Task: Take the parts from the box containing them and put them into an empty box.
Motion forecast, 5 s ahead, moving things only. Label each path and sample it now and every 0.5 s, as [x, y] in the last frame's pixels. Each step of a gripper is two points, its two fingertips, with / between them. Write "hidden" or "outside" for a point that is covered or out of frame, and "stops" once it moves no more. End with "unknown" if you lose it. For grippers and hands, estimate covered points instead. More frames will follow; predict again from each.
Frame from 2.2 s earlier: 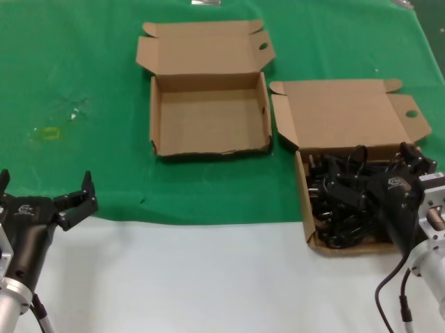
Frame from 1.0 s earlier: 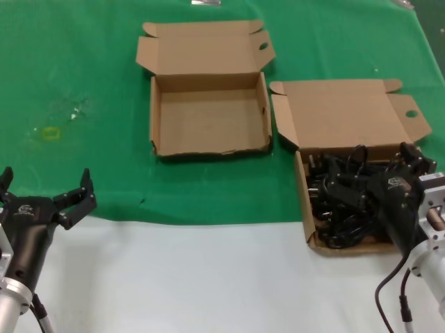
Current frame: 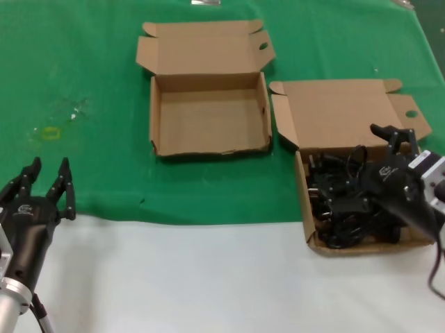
bundled black power cord: [362, 182] [362, 182] [362, 182] [362, 182] [362, 182] [362, 181] [359, 174] [355, 165] [327, 136] [286, 110] [235, 96]
robot's left gripper: [29, 167]/[65, 166] [43, 165]/[53, 165] stops
robot's right gripper: [319, 175]/[373, 129] [336, 217]/[355, 148] [380, 226]/[368, 157] [383, 205]/[368, 141] [382, 201]/[369, 144] [376, 196]/[367, 158] [371, 194]/[367, 176] [368, 175]/[366, 165] [337, 142]/[337, 131] [292, 114]/[291, 104] [236, 103]/[236, 93]

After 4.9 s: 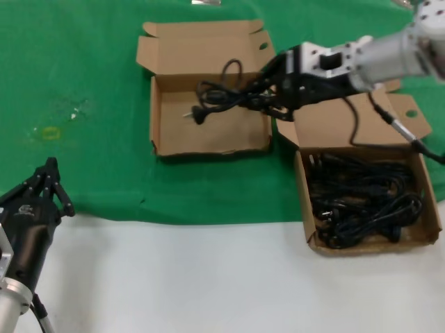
bundled black power cord: [240, 96] [217, 96] [216, 89] [213, 94] [218, 121] stops
robot's left gripper: [45, 165]/[50, 164] [45, 165]/[50, 164] [45, 165]/[50, 164] [45, 165]/[50, 164] [45, 165]/[50, 164] [45, 165]/[51, 164] [39, 165]/[56, 165] [26, 168]/[67, 167] [9, 174]/[80, 172] [4, 176]/[83, 174] [3, 177]/[84, 174]
robot's right gripper: [245, 102]/[245, 92] [219, 102]/[219, 92] [217, 96]/[218, 87] [213, 101]/[214, 92] [215, 110]/[216, 90] [217, 119]/[218, 81] [212, 138]/[220, 83] [207, 155]/[232, 100] [222, 161]/[262, 116] [257, 163]/[310, 130] [308, 163]/[371, 143]

